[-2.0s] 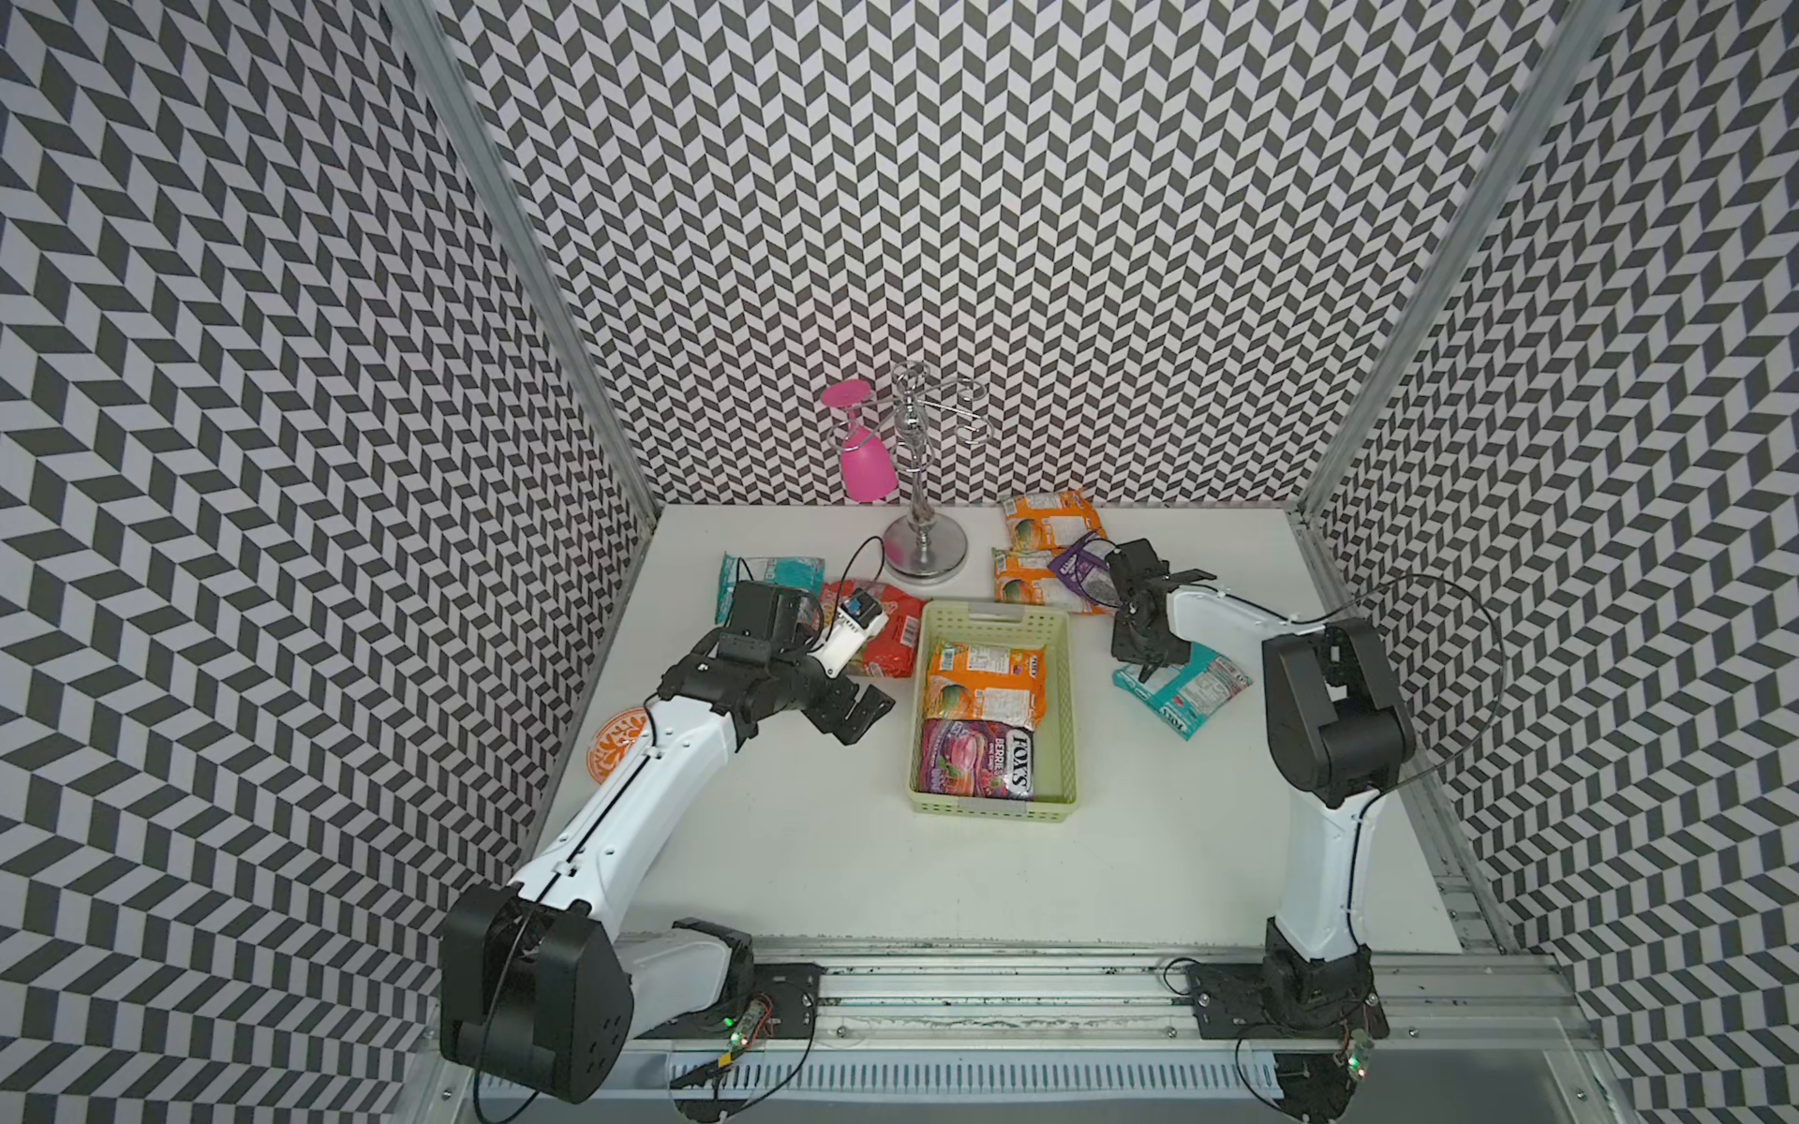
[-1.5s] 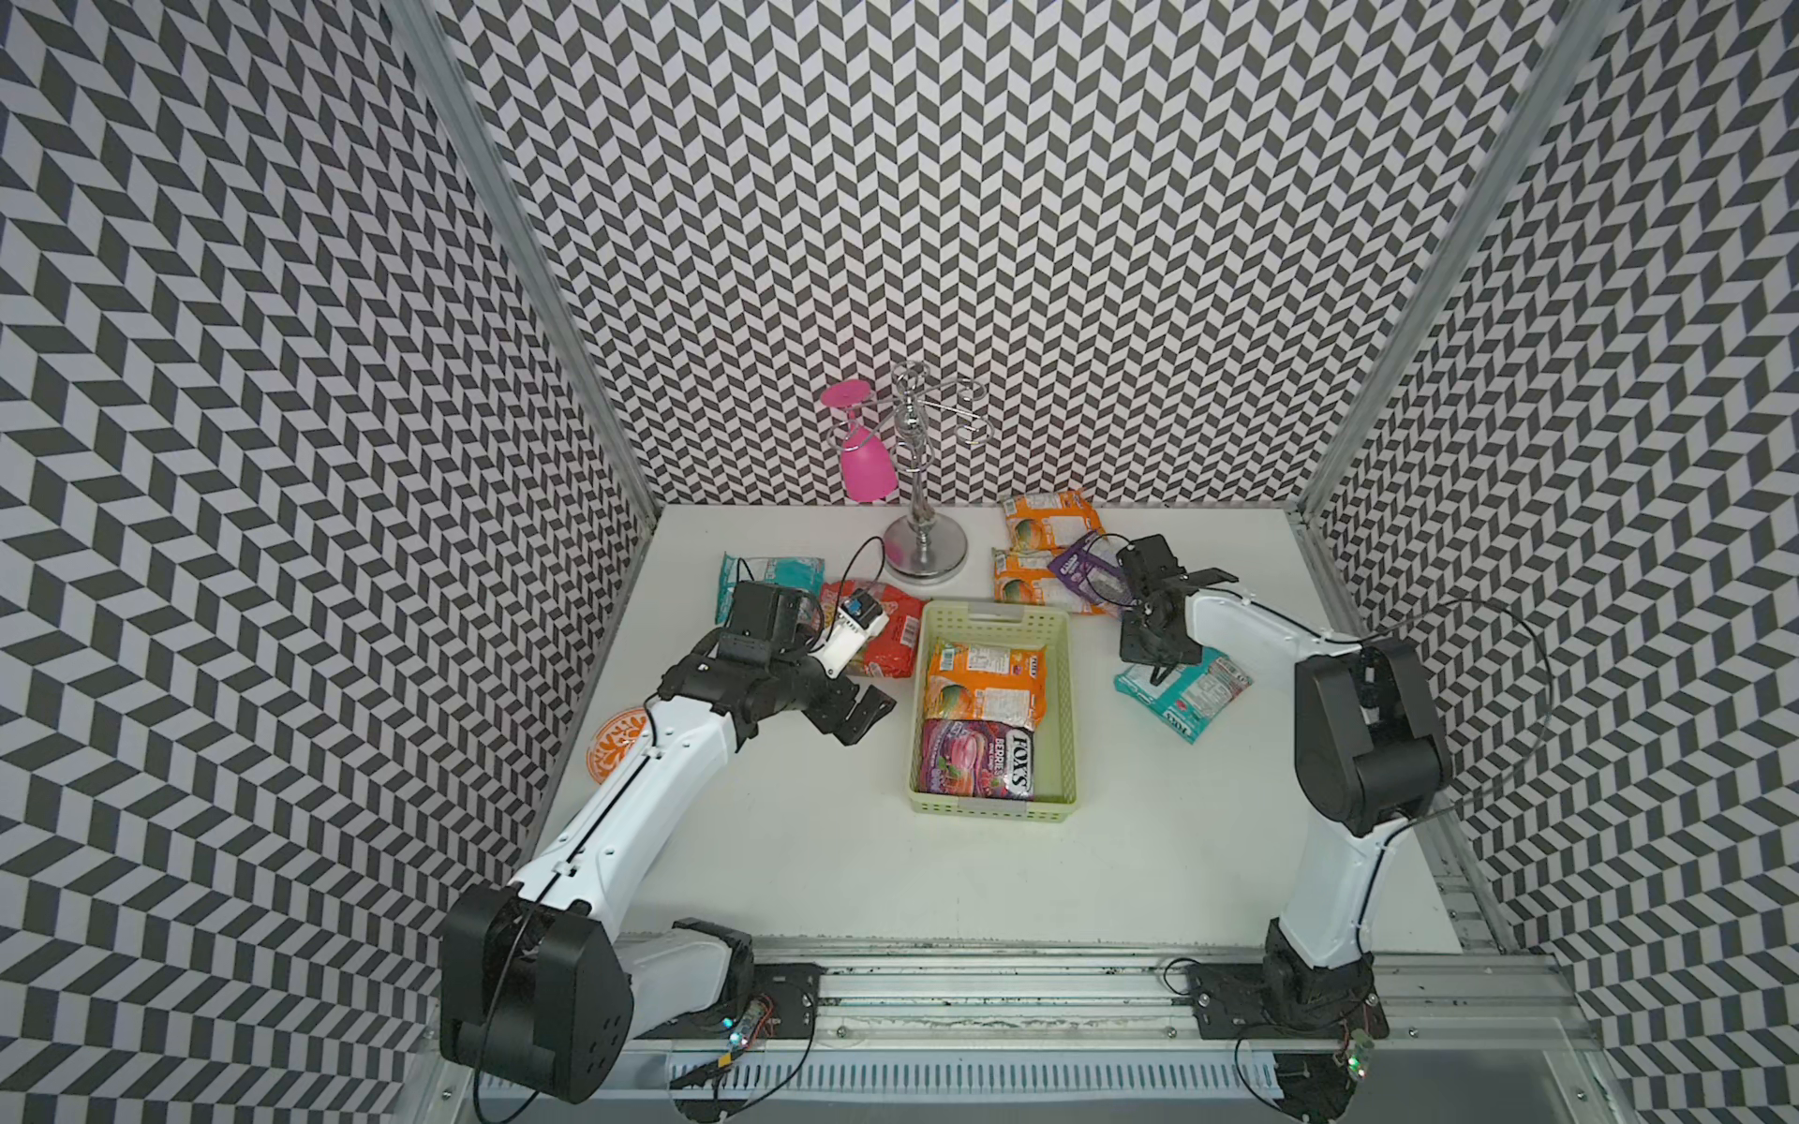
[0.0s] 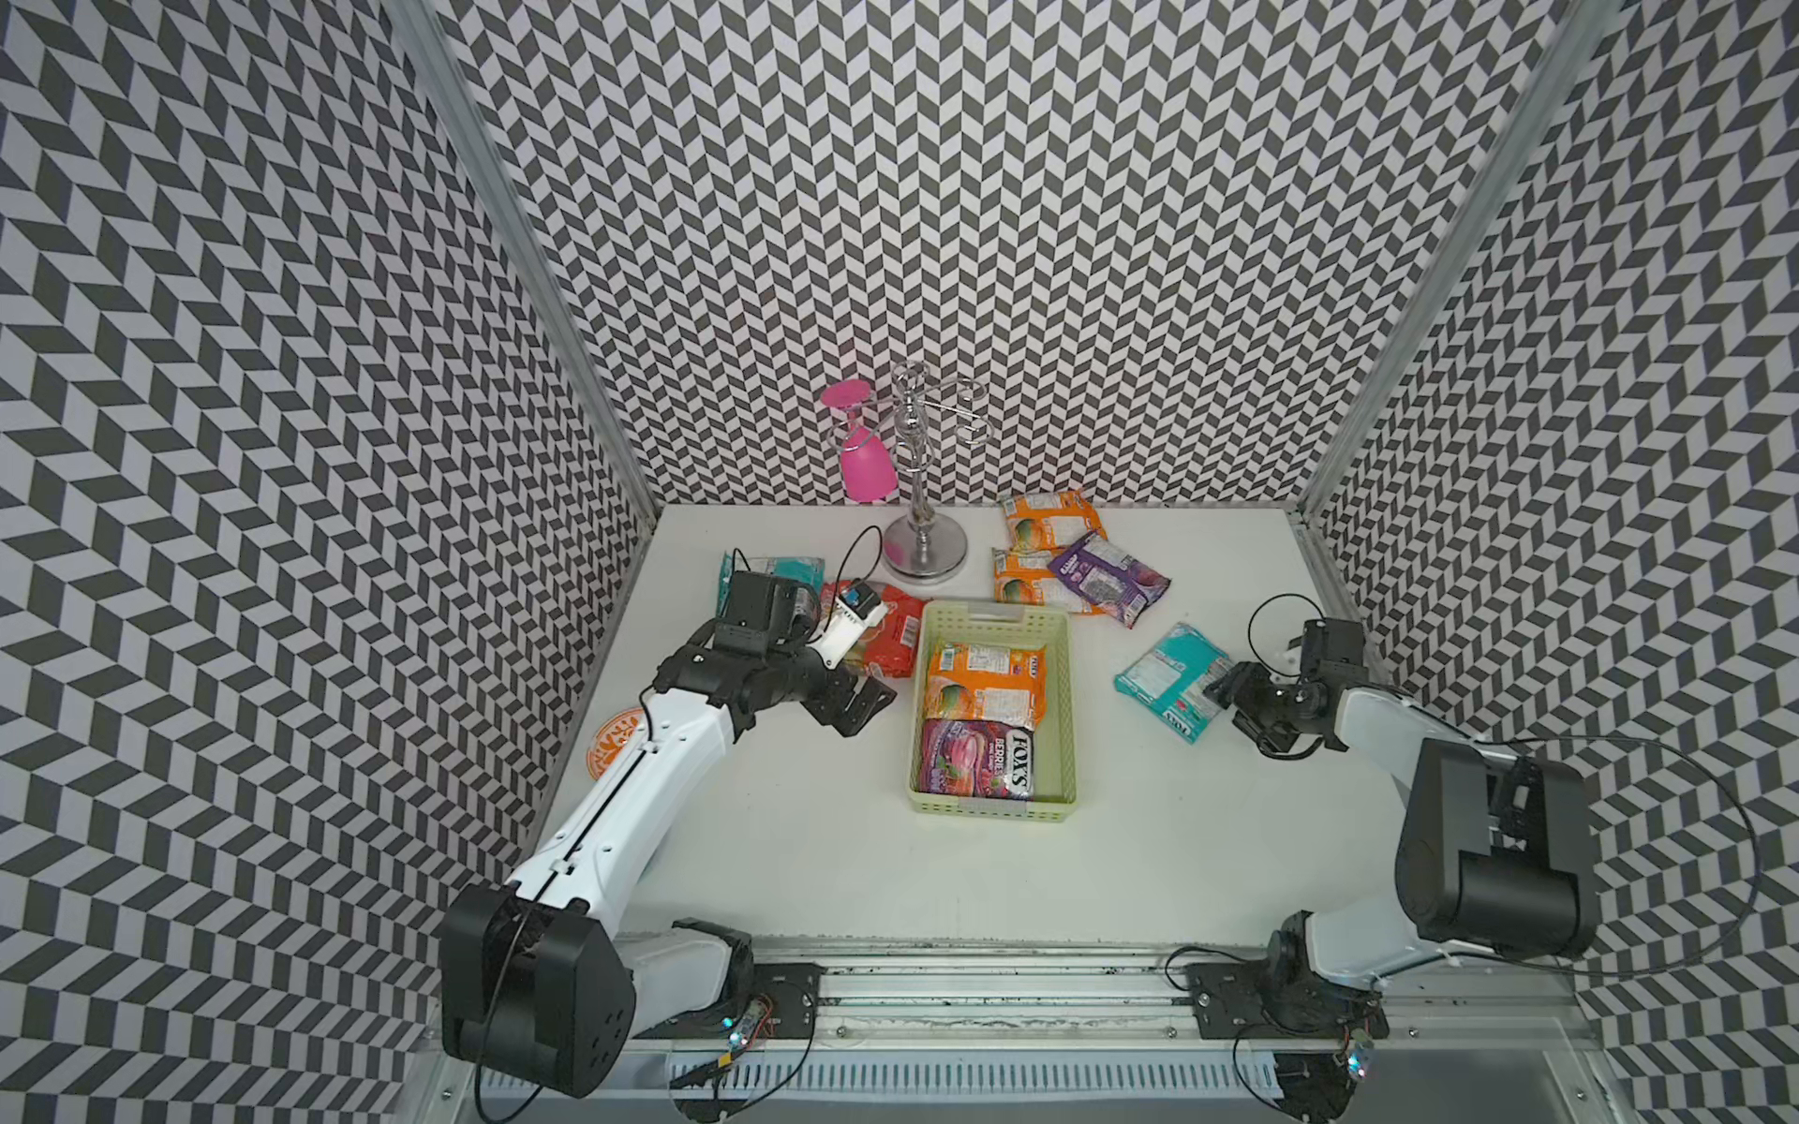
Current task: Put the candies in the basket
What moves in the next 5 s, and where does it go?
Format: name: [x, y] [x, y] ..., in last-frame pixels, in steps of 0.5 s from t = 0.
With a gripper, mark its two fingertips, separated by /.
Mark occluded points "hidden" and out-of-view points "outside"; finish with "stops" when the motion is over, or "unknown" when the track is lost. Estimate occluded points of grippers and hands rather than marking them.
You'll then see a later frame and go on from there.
teal Fox's candy bag: [1181, 683] [1177, 679] [1175, 667] [1181, 627] [1085, 593] [1022, 646] [998, 681] [992, 694] [992, 732] [994, 759] [995, 766]
robot's left gripper: [844, 650]/[893, 697] [842, 650]/[891, 696] [842, 649]/[891, 695] [839, 642]/[889, 688] [832, 639]/[883, 683] [824, 636]/[876, 678] stops
robot's right gripper: [1205, 691]/[1233, 719] [1196, 693]/[1212, 710] [1207, 683]/[1208, 684] [1203, 628]/[1204, 629] [1111, 575]/[1113, 575] [1035, 653]/[1036, 651] [1023, 681]/[1024, 678] [1008, 695]/[1008, 693] [993, 714]/[993, 712] [974, 764]/[977, 735] [977, 742]/[989, 712]

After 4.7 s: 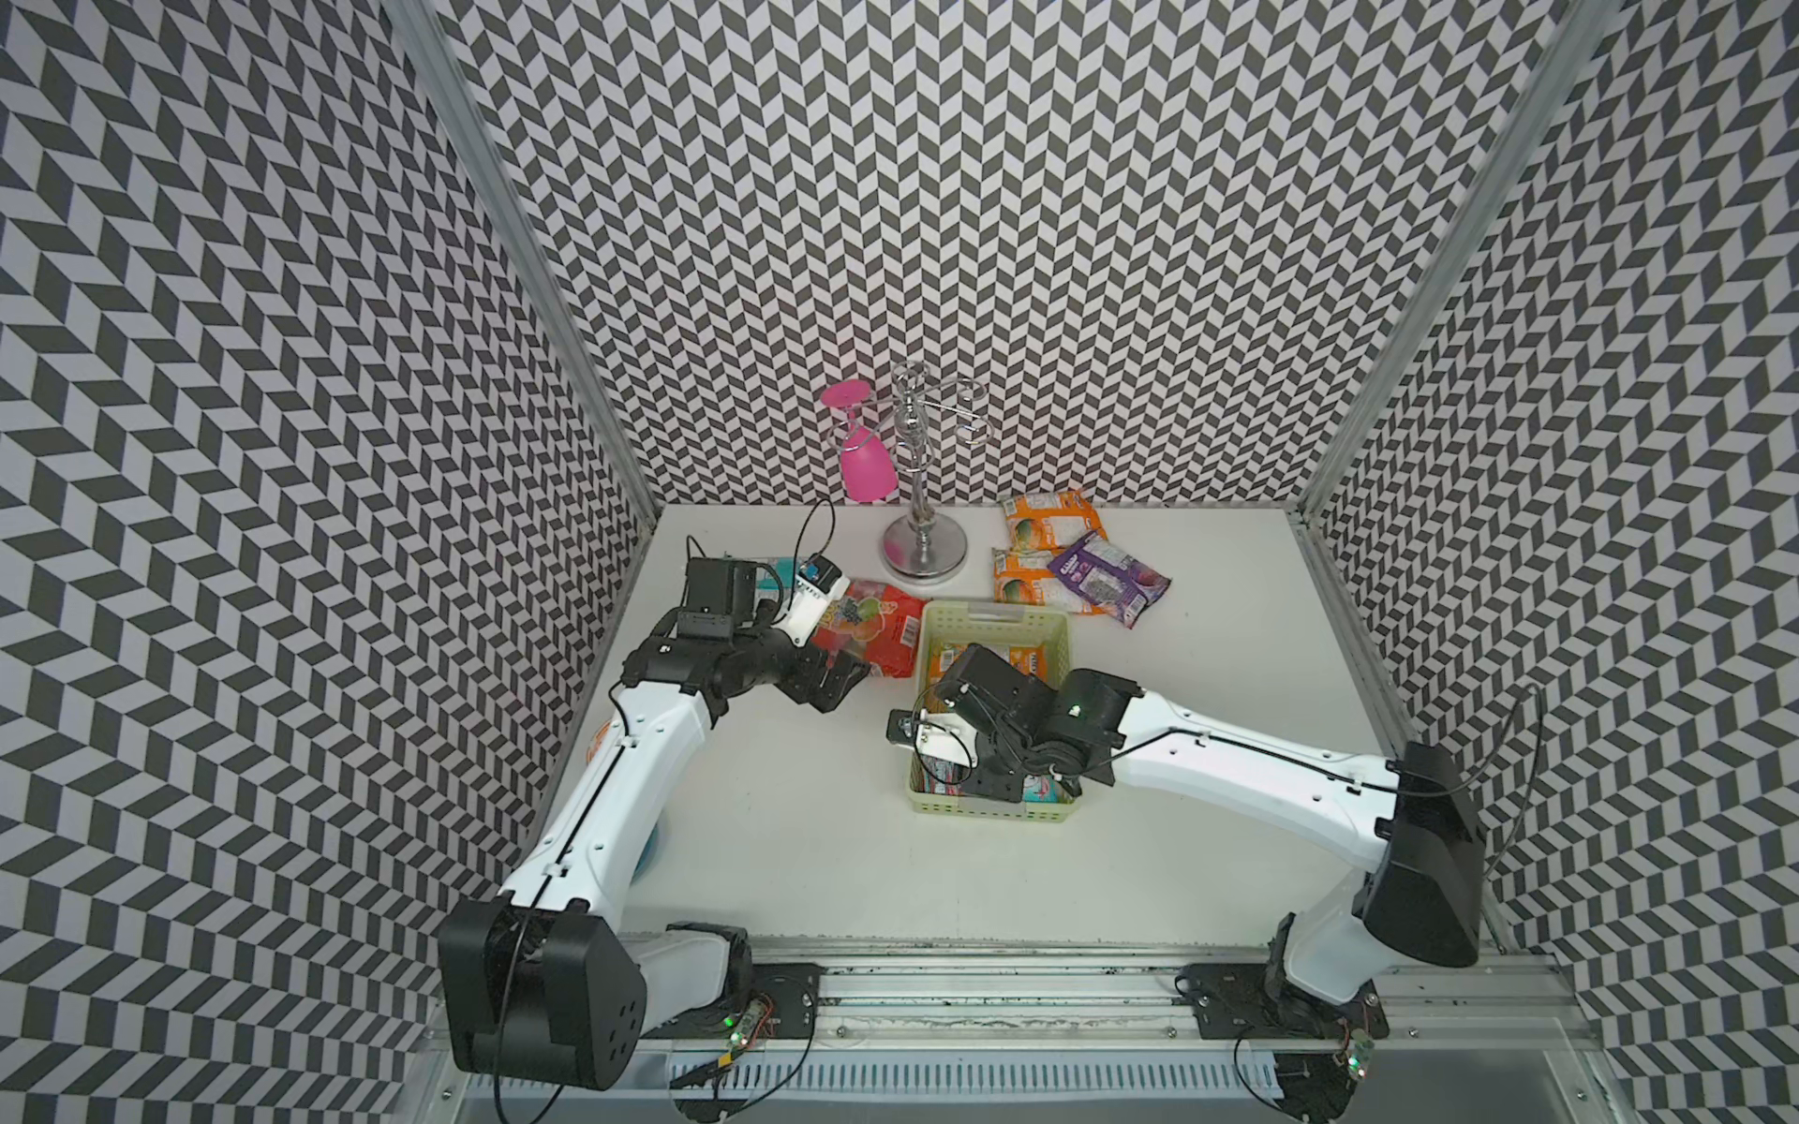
robot's left gripper: [813, 630]/[867, 668] [813, 630]/[867, 668] [814, 630]/[868, 668] [815, 630]/[868, 668] [816, 631]/[869, 668] [816, 630]/[869, 668] [815, 629]/[868, 667] [816, 630]/[869, 667] [799, 614]/[858, 643] [728, 597]/[795, 612] [722, 574]/[763, 629]
robot's right gripper: [961, 769]/[967, 734] [993, 769]/[1005, 739] [986, 790]/[1007, 737] [969, 809]/[985, 756] [970, 767]/[988, 719] [947, 784]/[964, 742] [957, 745]/[977, 700] [1011, 789]/[1026, 744] [1008, 732]/[1031, 685] [1076, 664]/[1122, 625] [1118, 663]/[1187, 632]

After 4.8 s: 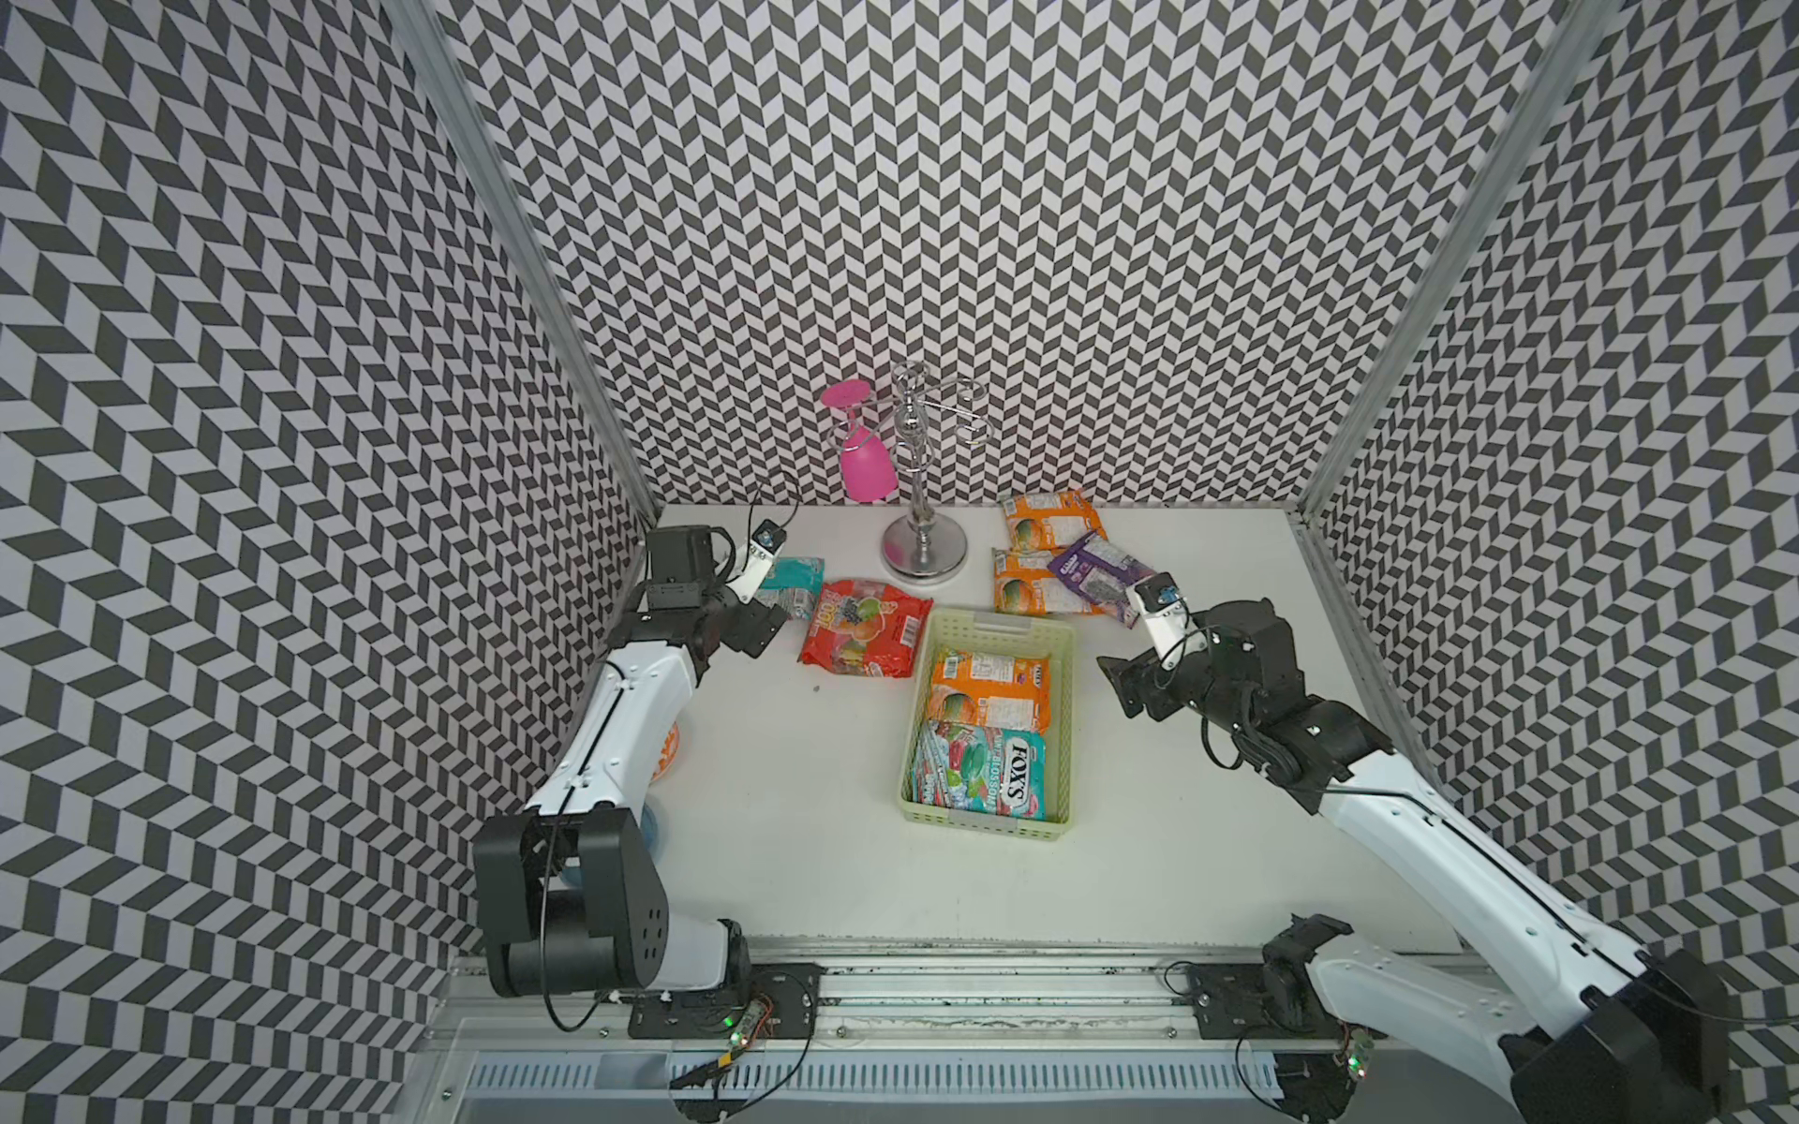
teal Fox's candy bag: [770, 587] [770, 587] [770, 587] [770, 587] [766, 582] [762, 577] [759, 570] hidden [900, 570] [967, 598] [981, 632]
robot's left gripper: [716, 569]/[774, 612] [736, 591]/[761, 650] [766, 604]/[779, 655] [765, 602]/[776, 647] [773, 605]/[778, 625] [775, 606]/[775, 607] [764, 561]/[764, 562] [791, 539]/[791, 540] [885, 558]/[886, 559] [938, 591]/[938, 592] [952, 613]/[953, 614]
robot's right gripper: [1102, 659]/[1161, 625] [1128, 662]/[1199, 635] stops

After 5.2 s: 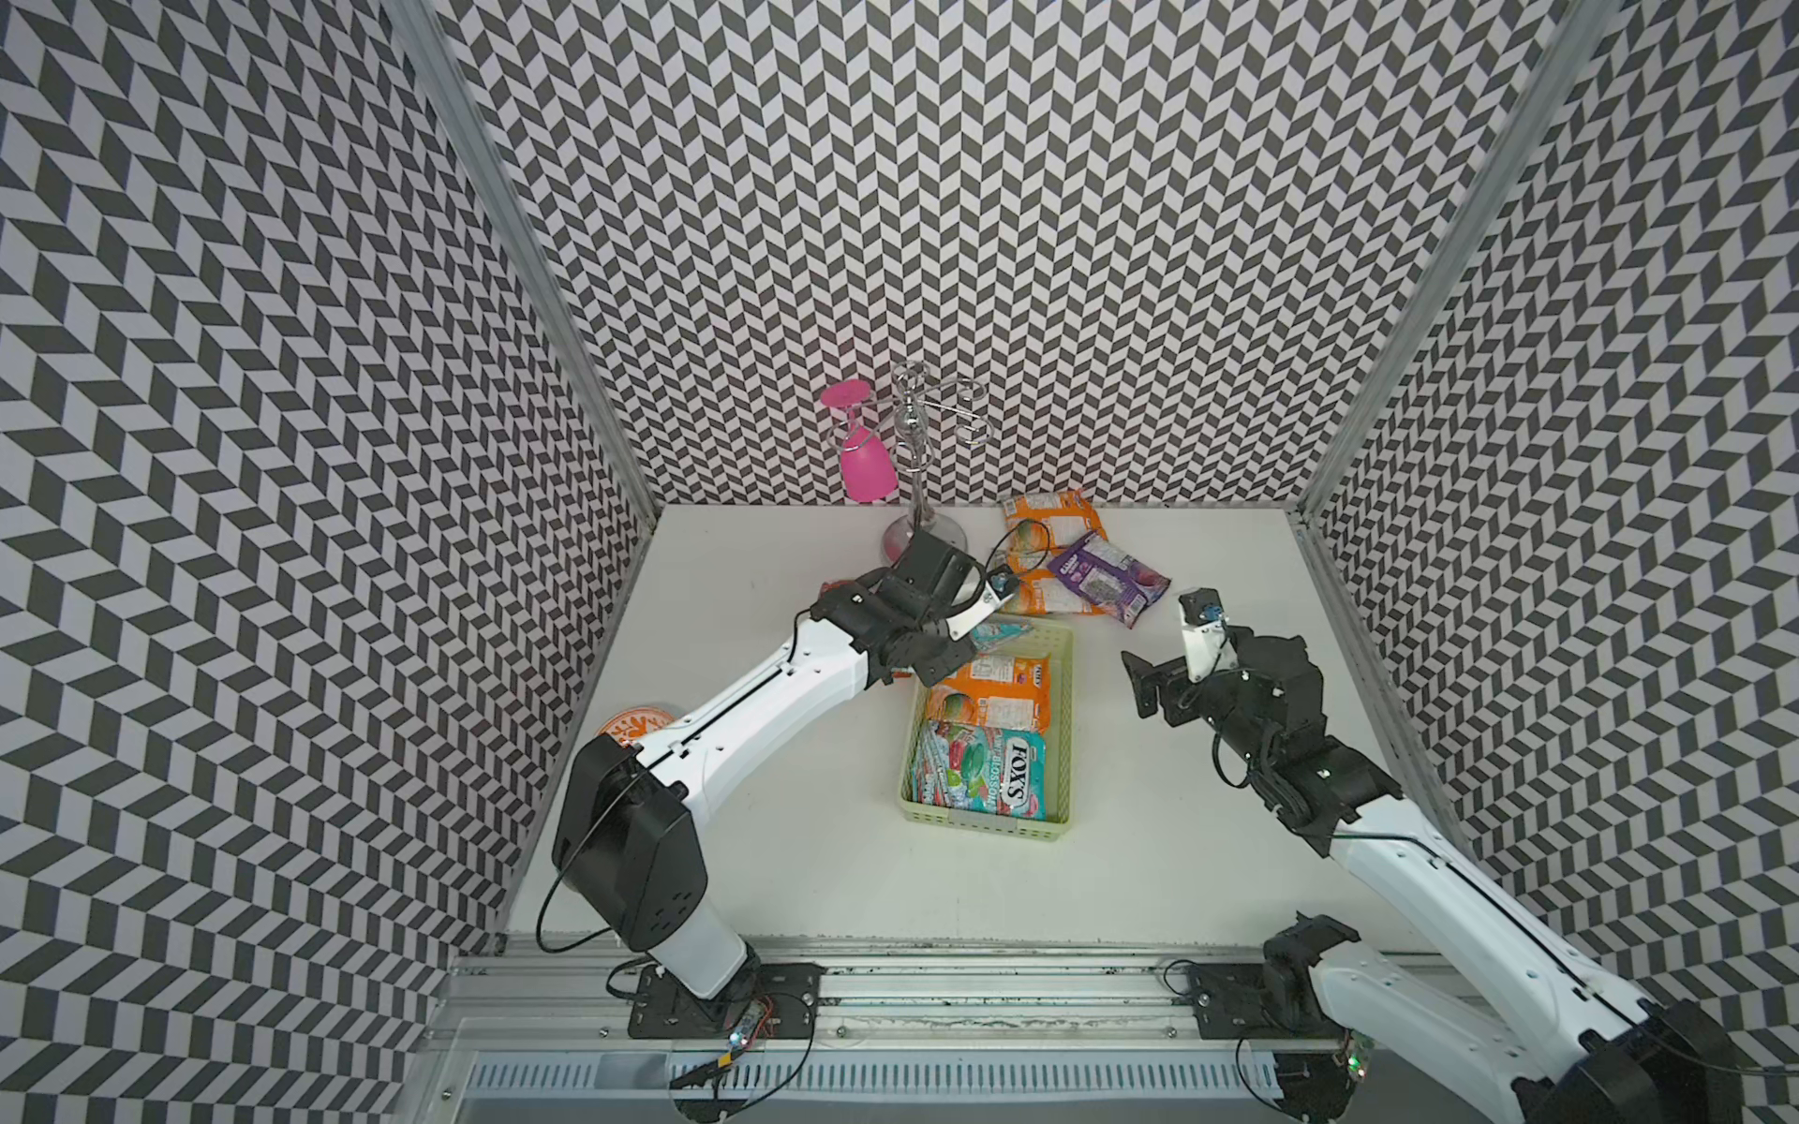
teal Fox's candy bag: [984, 646] [981, 697] [984, 694] stops
robot's left gripper: [949, 632]/[949, 634] [957, 639]/[987, 689] [893, 595]/[939, 646] [845, 597]/[899, 642] [833, 598]/[887, 641] [834, 599]/[888, 640] [836, 635]/[888, 680] [841, 673]/[887, 722] stops
robot's right gripper: [1124, 654]/[1196, 628] [1111, 667]/[1170, 638] [1038, 726]/[1075, 676] [997, 736]/[1025, 696] [986, 739]/[1009, 708] [999, 719]/[1021, 694] [982, 678]/[1013, 649] [1059, 604]/[1099, 584] [1078, 602]/[1115, 584] [1082, 602]/[1117, 584] [1094, 606]/[1123, 590]

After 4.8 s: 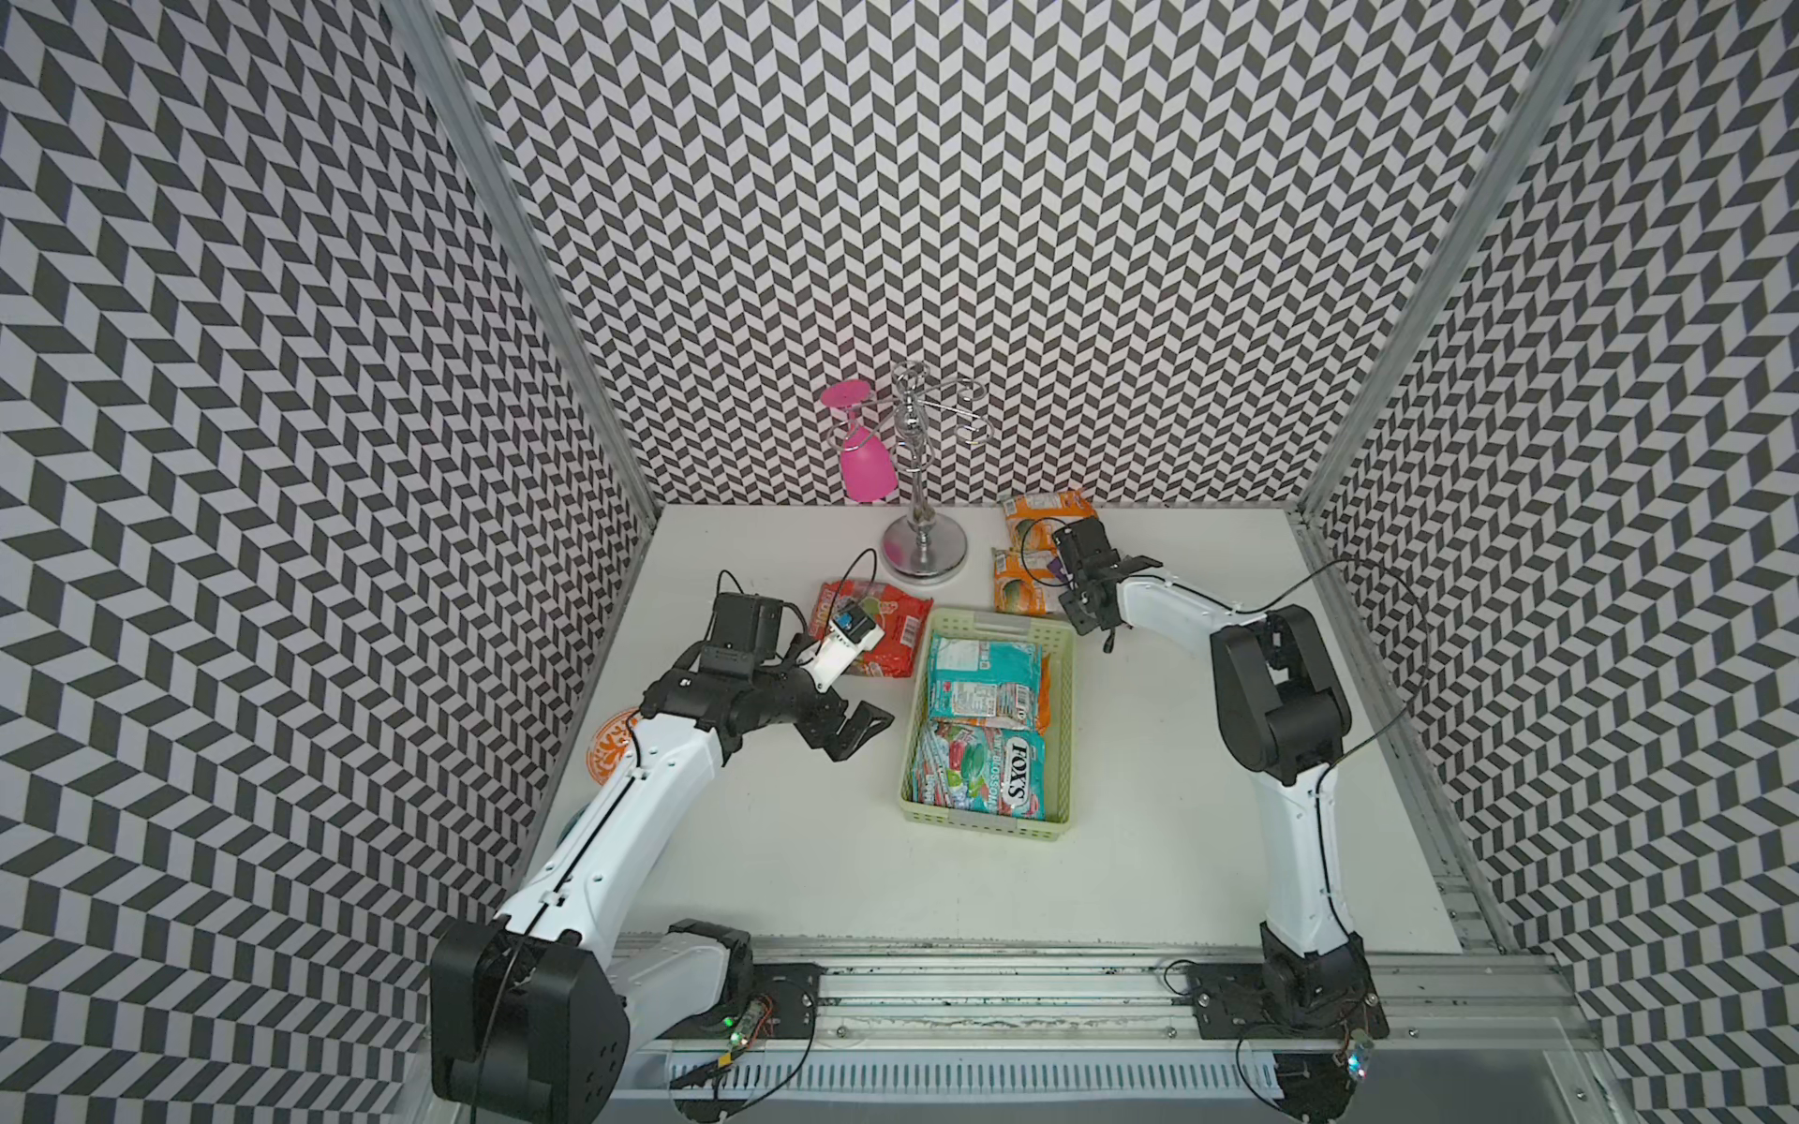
purple candy bag: [1107, 576] [1107, 576] [1107, 576] [1117, 565] [1084, 572] [1012, 607] [999, 634] [986, 661] [982, 675] stops
robot's right gripper: [1086, 608]/[1119, 590] [1107, 599]/[1119, 593] [1120, 591]/[1123, 589] [1142, 574]/[1144, 573] [1107, 582]/[1109, 580] [1040, 622]/[1042, 620] [1015, 657]/[1016, 655] [1012, 660]/[1014, 658] [993, 672]/[1002, 661] [961, 698]/[985, 669] [962, 655]/[988, 638]

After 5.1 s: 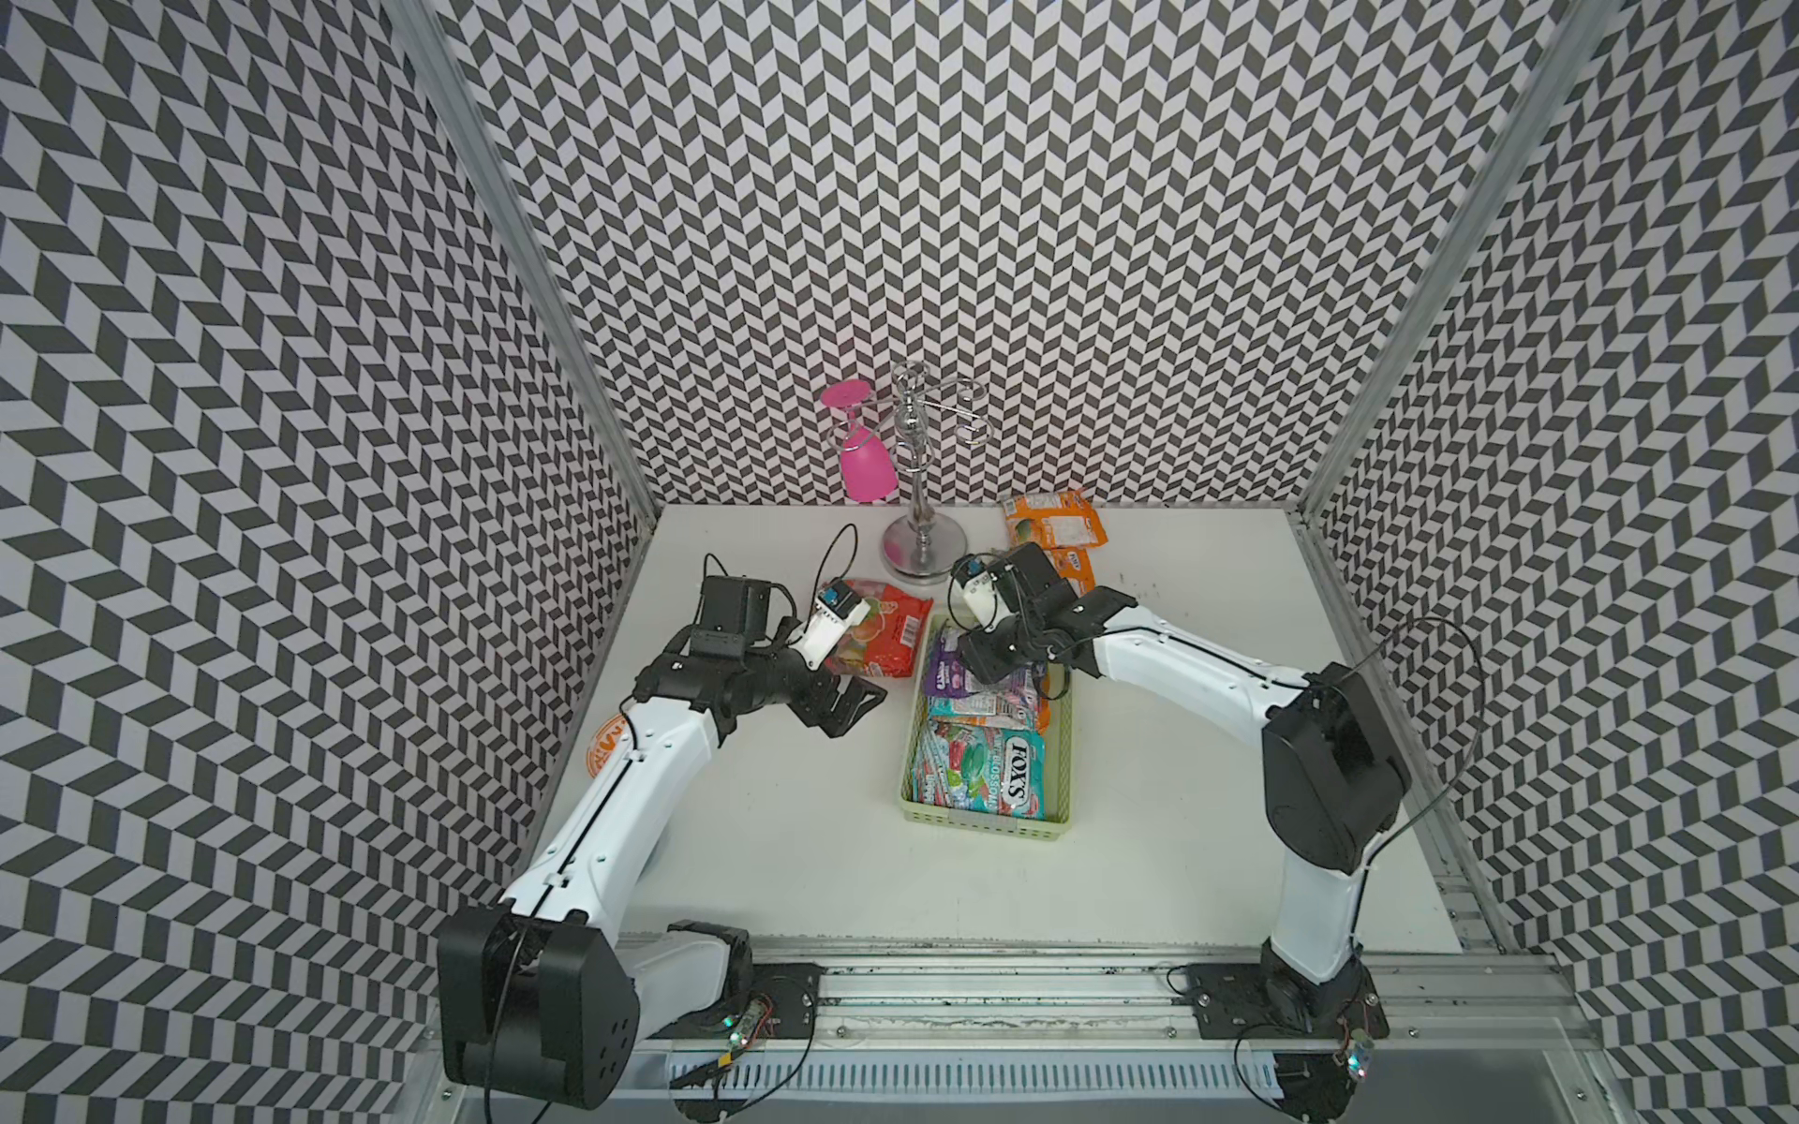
orange candy bag: [1046, 582] [1046, 582] [1046, 582] [1046, 582] [1046, 582] [1046, 582] [1046, 582] [1098, 564] [1153, 542] [1138, 523] [1079, 492]
robot's left gripper: [835, 649]/[882, 694] [834, 649]/[882, 694] [835, 648]/[883, 692] [841, 640]/[889, 686] [869, 637]/[911, 692] [878, 640]/[918, 698] [879, 642]/[918, 700] [878, 637]/[918, 696] [897, 589]/[935, 655] [964, 544]/[1000, 617] [1021, 512]/[1059, 583]
robot's right gripper: [958, 657]/[985, 641] [954, 682]/[977, 669] [983, 635]/[1010, 621] [1059, 594]/[1090, 590] [1098, 596]/[1127, 603] [1096, 595]/[1120, 607] [1088, 599]/[1101, 608] [1097, 586]/[1098, 586] [1127, 496]/[1128, 498] [1133, 478]/[1134, 479] [1105, 475]/[1106, 476]

